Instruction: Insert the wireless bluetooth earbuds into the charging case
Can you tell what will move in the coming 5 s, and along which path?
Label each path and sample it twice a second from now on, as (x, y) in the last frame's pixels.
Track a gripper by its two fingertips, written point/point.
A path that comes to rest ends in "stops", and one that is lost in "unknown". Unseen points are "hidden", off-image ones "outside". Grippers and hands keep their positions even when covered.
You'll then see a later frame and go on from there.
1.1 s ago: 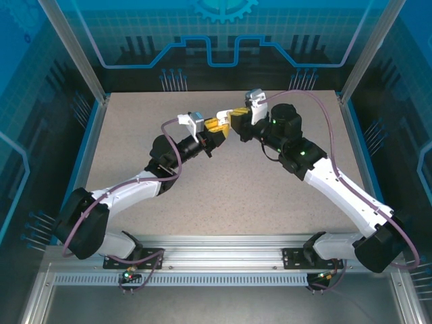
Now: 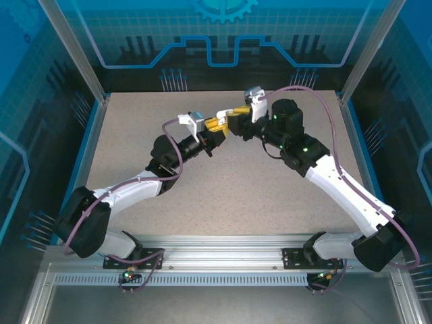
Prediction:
white earbud charging case: (225, 118) (227, 121) (229, 125) (231, 126) (234, 129) (239, 138) (245, 151) (245, 155) stops
robot's left gripper: (224, 121)/(227, 124) (224, 121)/(227, 125) (227, 129)/(230, 133) (229, 128)/(232, 132) (230, 126)/(233, 130) (236, 142)/(239, 142) (244, 149)/(247, 147) (236, 156)/(249, 149) (193, 136)/(214, 133) (138, 148)/(163, 148) (144, 155)/(166, 156)
robot's right gripper: (228, 115)/(235, 111) (228, 110)/(240, 105) (232, 82)/(242, 81) (230, 112)/(236, 112) (239, 117)/(247, 116) (267, 130)/(277, 132) (271, 133)/(281, 137) (272, 129)/(287, 135) (290, 123)/(315, 132) (288, 158)/(312, 158) (281, 152)/(305, 150)

